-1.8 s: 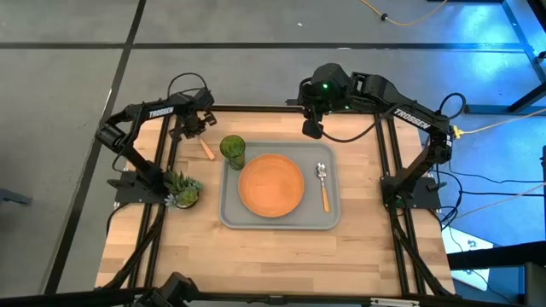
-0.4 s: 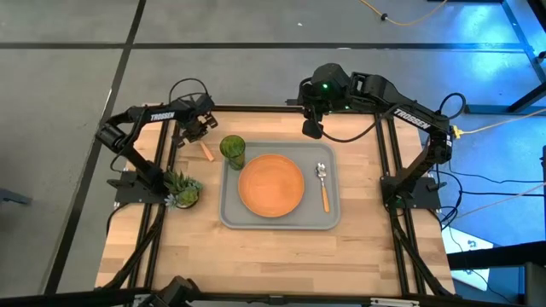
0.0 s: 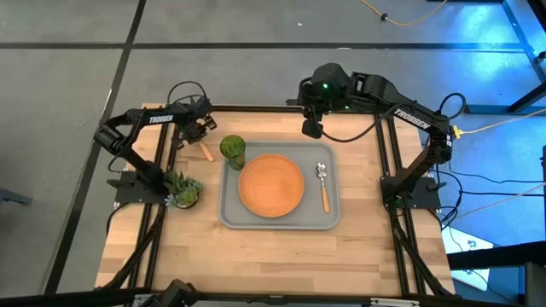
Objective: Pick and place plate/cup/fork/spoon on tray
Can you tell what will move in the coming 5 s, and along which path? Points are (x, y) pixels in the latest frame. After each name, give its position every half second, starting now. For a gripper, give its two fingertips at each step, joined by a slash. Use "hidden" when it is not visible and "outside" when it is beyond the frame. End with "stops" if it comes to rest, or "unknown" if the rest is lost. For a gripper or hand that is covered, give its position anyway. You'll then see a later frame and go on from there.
fork with peach handle: (201, 142) (200, 142) (200, 141) (200, 141) (199, 141) (197, 137) (196, 136) (218, 143) (247, 152) (275, 161) (300, 175)
robot's left gripper: (197, 143)/(199, 141) (198, 142)/(198, 142) (201, 136)/(201, 136) (201, 137)/(202, 137) (200, 139)/(201, 139) (199, 135)/(199, 135) (196, 135)/(196, 135) (208, 117)/(209, 117) (237, 122)/(238, 122) (277, 150)/(277, 150) (303, 168)/(304, 168)
robot's right gripper: (297, 111)/(298, 105) (297, 111)/(298, 105) (297, 111)/(298, 105) (297, 111)/(298, 105) (307, 107)/(309, 101) (333, 105)/(335, 99) (340, 121)/(341, 116) (344, 130)/(346, 125) (342, 135)/(345, 131) (342, 135)/(345, 131) (347, 136)/(349, 131)

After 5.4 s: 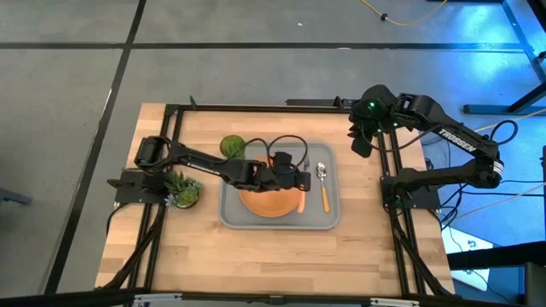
robot's left gripper: (306, 174)/(307, 174) (307, 175)/(308, 175) (311, 177)/(312, 177) (312, 180)/(312, 180) (311, 180)/(311, 180) (309, 180)/(309, 180) (309, 179)/(311, 180) (315, 178)/(317, 179) (315, 172)/(317, 173) (268, 187)/(268, 187) (248, 205)/(248, 205)
robot's right gripper: (348, 136)/(350, 131) (347, 135)/(349, 130) (347, 135)/(349, 130) (347, 135)/(349, 130) (347, 135)/(349, 130) (347, 135)/(349, 130) (347, 135)/(349, 130) (347, 135)/(349, 130) (349, 136)/(350, 132) (357, 147)/(357, 147) (360, 154)/(360, 154)

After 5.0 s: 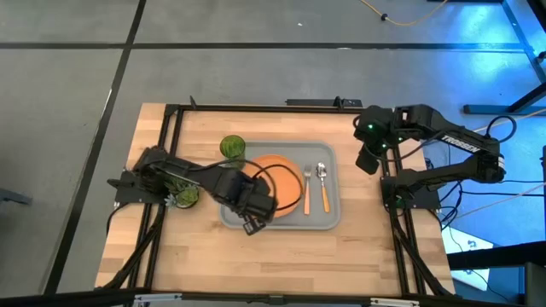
robot's left gripper: (248, 205)/(248, 205) (225, 202)/(225, 202) (217, 185)/(217, 185) (208, 171)/(208, 171) (203, 178)/(203, 178) (199, 192)/(199, 192) (197, 197)/(197, 197) (196, 199)/(196, 199) (202, 200)/(202, 200) (209, 198)/(209, 198) (209, 198)/(209, 198)
robot's right gripper: (360, 154)/(360, 154) (355, 167)/(355, 167) (375, 156)/(375, 156) (398, 155)/(398, 155) (400, 155)/(400, 155) (393, 161)/(393, 161) (361, 177)/(361, 177) (353, 189)/(353, 189) (347, 193)/(347, 193) stops

